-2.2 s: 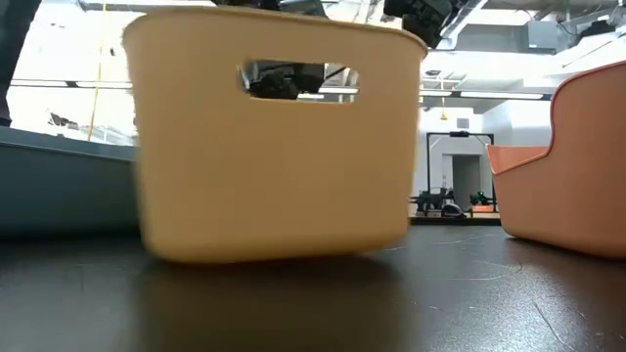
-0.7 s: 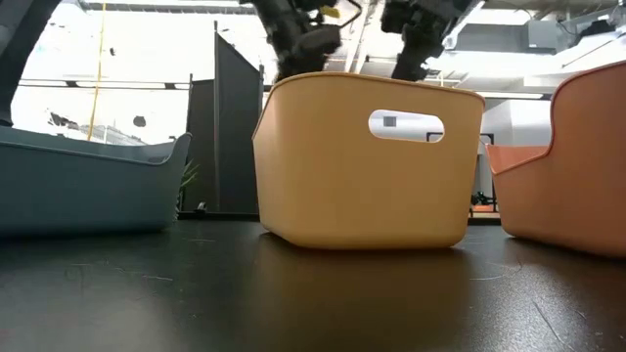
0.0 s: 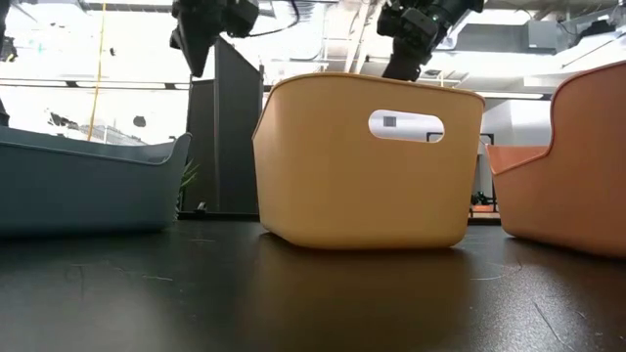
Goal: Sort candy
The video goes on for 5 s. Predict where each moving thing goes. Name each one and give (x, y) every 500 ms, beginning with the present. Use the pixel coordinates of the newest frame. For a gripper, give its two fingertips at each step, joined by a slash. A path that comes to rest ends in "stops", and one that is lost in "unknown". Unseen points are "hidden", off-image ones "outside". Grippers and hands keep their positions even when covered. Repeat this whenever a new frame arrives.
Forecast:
yellow plastic bin: (367, 161) (367, 161) (367, 161) (371, 162) (376, 163) stops
blue-gray plastic bin: (49, 176) (49, 176) (72, 174) (104, 171) (136, 168) (136, 168) (136, 168) (131, 164) (117, 149) (137, 162) (146, 166)
left gripper: (194, 76)/(200, 77) (173, 116)/(190, 123) (199, 145)/(210, 146) (224, 143)/(232, 143) (246, 134)/(253, 134) (173, 110)/(180, 110) (136, 131)/(145, 134) (115, 140)/(128, 145) (103, 142)/(112, 146) (131, 131)/(142, 134) (117, 134)/(131, 138)

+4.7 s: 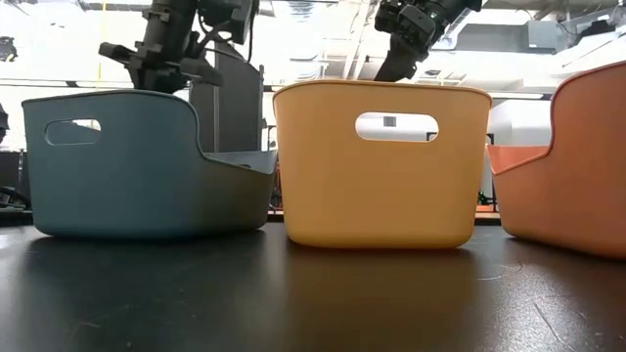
yellow plastic bin: (380, 163) (380, 163) (402, 164) (426, 165) (454, 166) (483, 165) (506, 163) (510, 162) (553, 146) (560, 143) (567, 140)
blue-gray plastic bin: (146, 166) (146, 166) (186, 164) (219, 165) (243, 165) (262, 163) (272, 159) (275, 159) (271, 155) (269, 153) (267, 150)
terracotta plastic bin: (590, 164) (590, 164) (590, 164) (599, 165) (613, 169) (623, 177) hidden hidden hidden hidden hidden
left gripper: (145, 125)/(156, 127) (99, 140)/(113, 146) (118, 152)/(131, 155) (150, 163)/(162, 165) (181, 170)/(193, 171) (200, 171)/(212, 171) (200, 170)/(212, 170) (200, 171)/(211, 171) (194, 169)/(205, 169) (191, 167)/(202, 167) (188, 165)/(199, 165)
right gripper: (369, 91)/(379, 94) (369, 91)/(379, 94) (406, 111)/(416, 113) (428, 131)/(441, 132) (430, 138)/(443, 139) (414, 127)/(426, 130) (409, 138)/(421, 141) (393, 150)/(405, 153) (386, 149)/(397, 152) (368, 145)/(378, 149) (349, 141)/(360, 146)

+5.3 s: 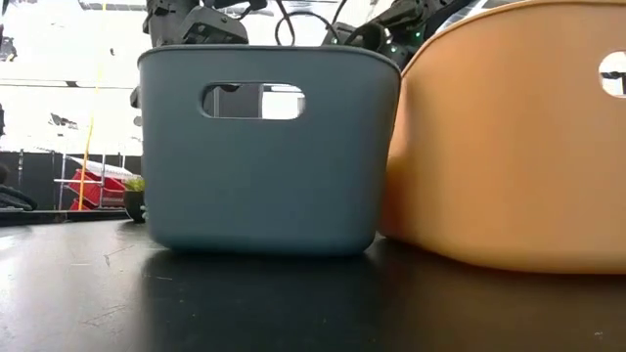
yellow plastic bin: (571, 138) (581, 136) (588, 135) stops
blue-gray plastic bin: (266, 149) (265, 137) stops
left gripper: (186, 164)/(198, 164) (173, 159)/(185, 159) (167, 156)/(180, 156) (155, 146)/(175, 146) (154, 111)/(177, 111) (171, 109)/(192, 101) (192, 116)/(208, 99) (192, 120)/(205, 101) (179, 121)/(189, 105) (164, 123)/(172, 110) (163, 126)/(171, 113)
right gripper: (337, 139)/(348, 144) (334, 132)/(345, 137) (331, 128)/(342, 132) (338, 115)/(350, 120) (389, 109)/(401, 113) (429, 108)/(441, 112) (465, 108)/(477, 112) (490, 111)/(501, 116) (507, 117)/(519, 122) (523, 122)/(535, 127) (523, 122)/(535, 127)

